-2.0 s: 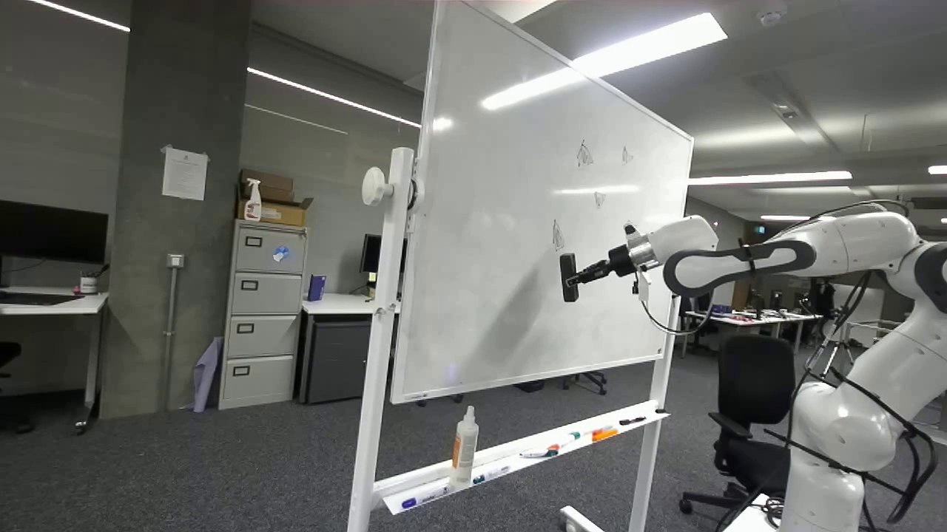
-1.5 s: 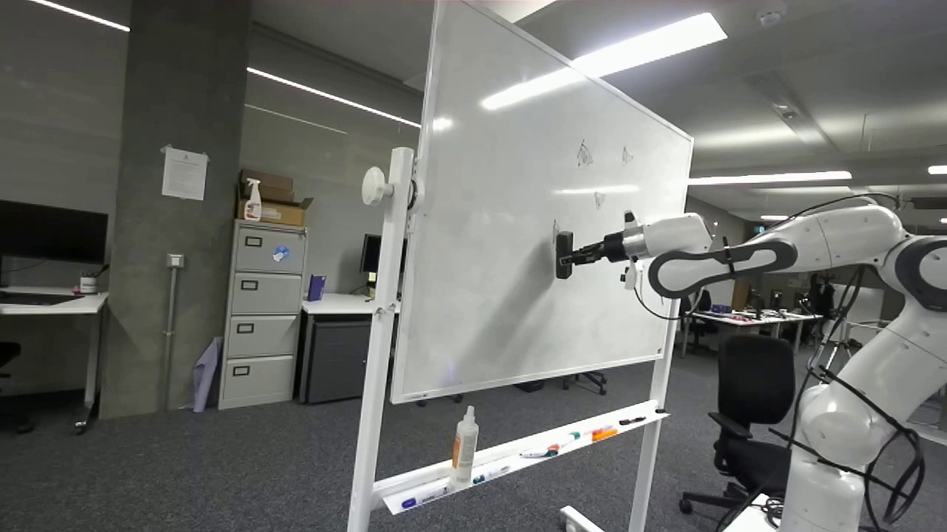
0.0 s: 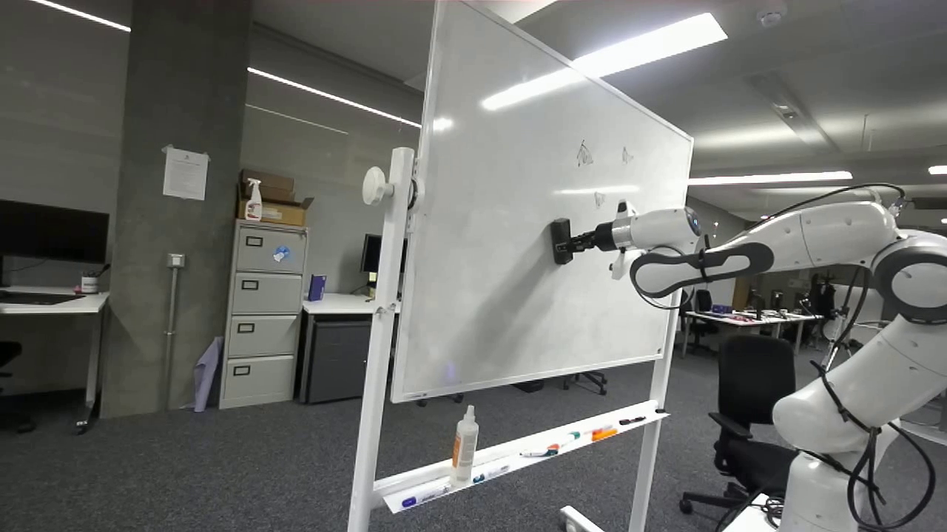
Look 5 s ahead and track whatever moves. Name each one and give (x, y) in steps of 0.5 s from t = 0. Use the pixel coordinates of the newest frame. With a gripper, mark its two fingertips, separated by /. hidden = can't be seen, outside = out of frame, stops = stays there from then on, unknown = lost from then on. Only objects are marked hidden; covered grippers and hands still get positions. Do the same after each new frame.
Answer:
black whiteboard eraser: (561, 241) (573, 227) (556, 236) (543, 248) (541, 252) (570, 232) (586, 225) (570, 237) (547, 255) (536, 259) (559, 231)
gripper: (566, 241)/(557, 247) (579, 227)/(569, 231) (562, 235)/(552, 241) (535, 259)/(527, 267) (542, 254)/(533, 261) (576, 230)/(566, 234) (597, 224)/(586, 226) (567, 241)/(557, 245) (536, 271)/(528, 278) (540, 260)/(532, 266) (565, 228)/(556, 232)

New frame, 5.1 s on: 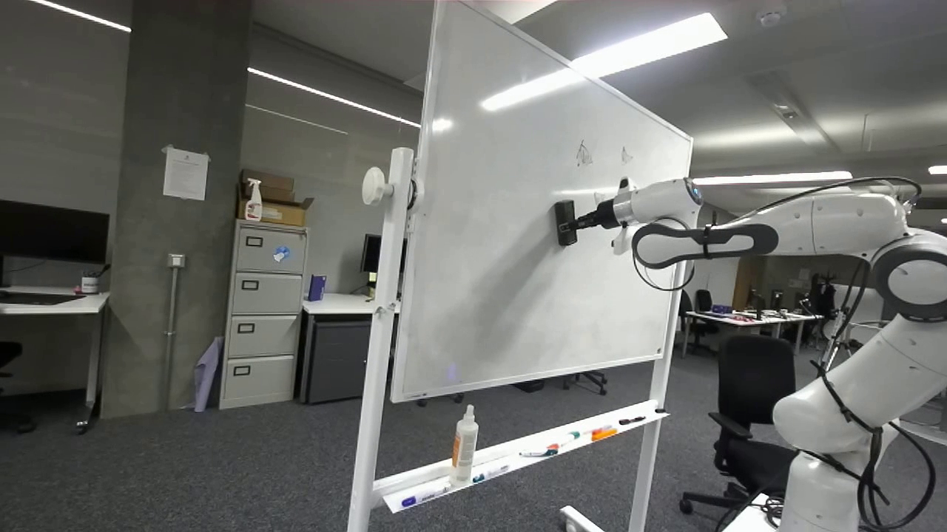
black whiteboard eraser: (565, 223) (564, 224) (552, 239) (545, 251) (553, 245) (568, 232) (576, 228) (576, 227) (578, 225) (587, 215) (595, 205)
gripper: (570, 224)/(561, 228) (570, 224)/(560, 228) (556, 240)/(547, 247) (548, 251)/(540, 259) (553, 247)/(545, 254) (578, 228)/(569, 233) (580, 228)/(570, 232) (580, 228)/(570, 232) (583, 226)/(573, 230) (593, 218)/(582, 220) (599, 208)/(588, 210)

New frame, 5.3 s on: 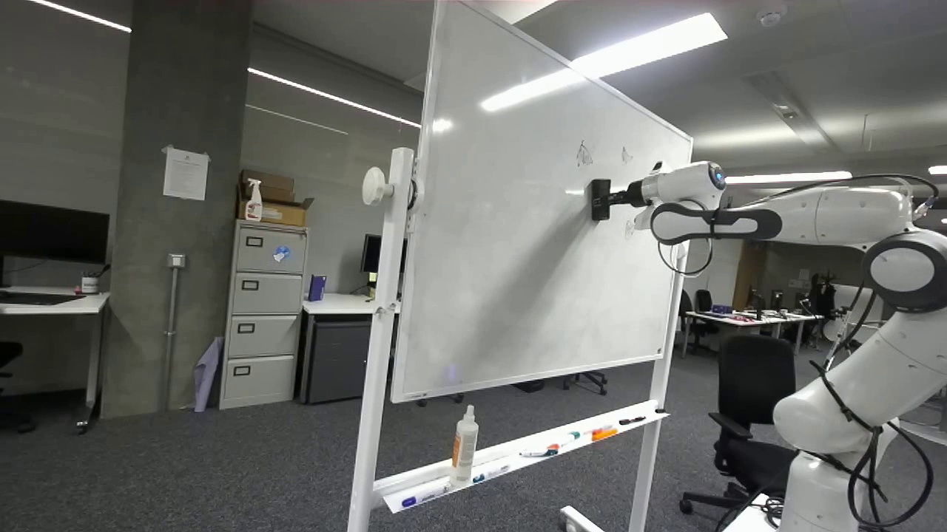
black whiteboard eraser: (599, 199) (603, 196) (599, 197) (593, 200) (591, 201) (594, 203) (611, 204) (618, 205) (612, 205) (598, 202) (586, 192)
gripper: (606, 201)/(594, 202) (609, 199)/(599, 198) (606, 199)/(597, 199) (592, 205)/(584, 206) (591, 206)/(582, 207) (599, 205)/(590, 206) (618, 208)/(609, 207) (624, 209)/(614, 208) (617, 208)/(608, 208) (600, 204)/(591, 206) (589, 195)/(580, 197)

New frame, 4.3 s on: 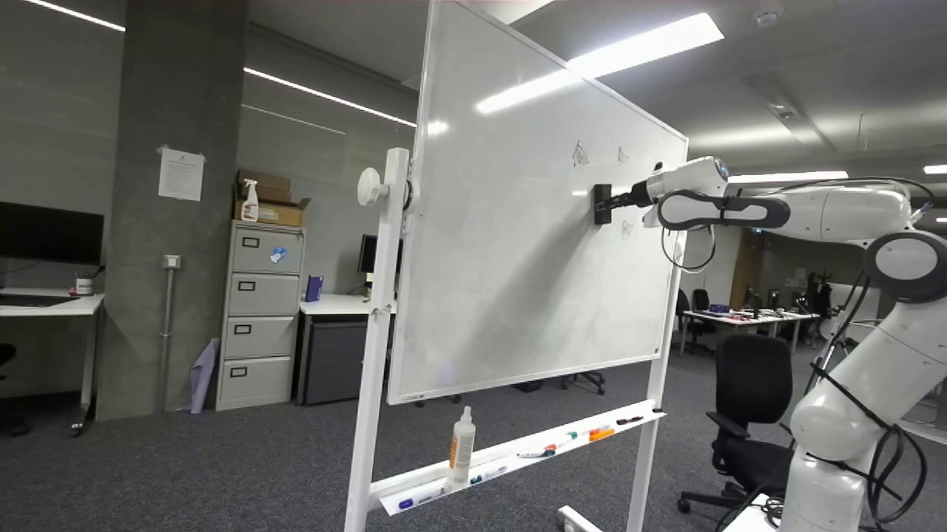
black whiteboard eraser: (602, 204) (588, 197) (582, 181) (577, 168) (581, 164) (589, 157) (596, 154) (590, 155) (576, 162) (575, 164) (591, 156)
gripper: (606, 206)/(597, 207) (592, 199)/(583, 201) (584, 182)/(576, 184) (582, 171)/(573, 173) (584, 170)/(575, 172) (593, 159)/(584, 160) (605, 156)/(595, 156) (597, 157)/(588, 157) (577, 167)/(569, 168) (575, 169)/(567, 170) (597, 159)/(587, 159)

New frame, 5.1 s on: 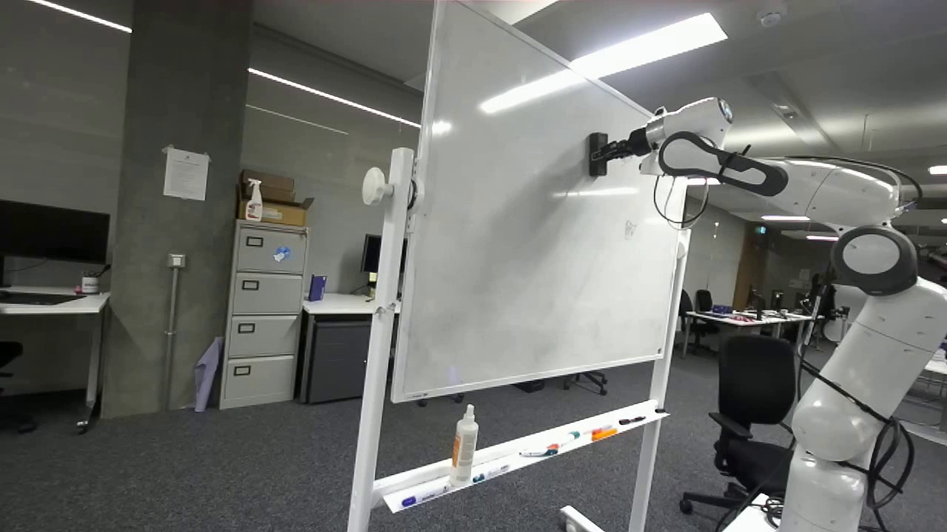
black whiteboard eraser: (598, 154) (600, 154) (581, 156) (566, 165) (577, 160) (610, 165) (623, 167) (626, 168) (629, 168) (622, 163) (625, 176)
gripper: (603, 158)/(593, 158) (605, 158)/(595, 157) (586, 160)/(577, 160) (569, 169)/(560, 171) (580, 166)/(571, 165) (615, 167)/(606, 165) (642, 181)/(632, 178) (644, 181)/(634, 178) (634, 173)/(625, 170) (622, 166)/(613, 164) (645, 172)/(634, 168)

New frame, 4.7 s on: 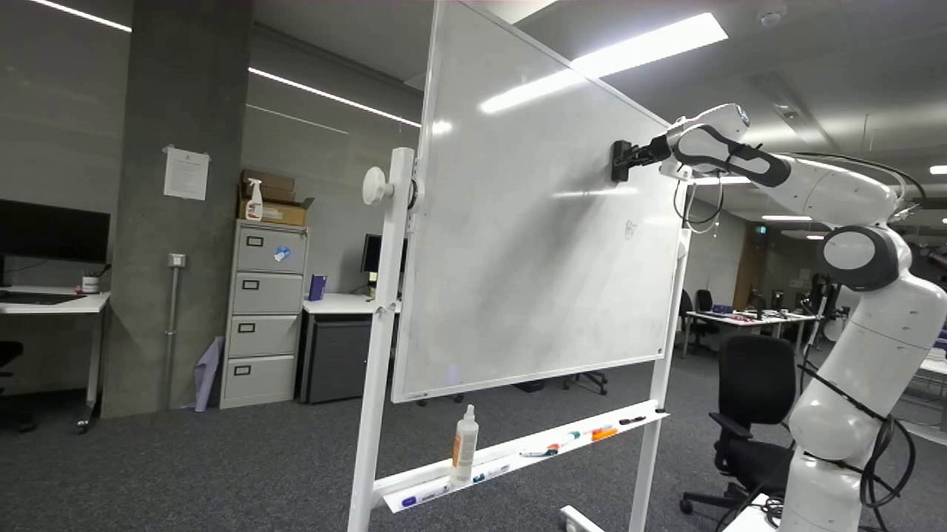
black whiteboard eraser: (620, 161) (628, 183) (636, 205) (639, 217) (636, 221) (628, 232) (625, 236) (639, 236) (637, 234) (623, 201) (626, 166)
gripper: (625, 166)/(616, 163) (649, 179)/(638, 175) (650, 210)/(638, 208) (647, 221)/(634, 219) (645, 224)/(633, 223) (631, 238)/(620, 238) (630, 240)/(620, 239) (648, 241)/(638, 240) (643, 240)/(633, 239) (622, 206)/(614, 207) (632, 163)/(623, 164)

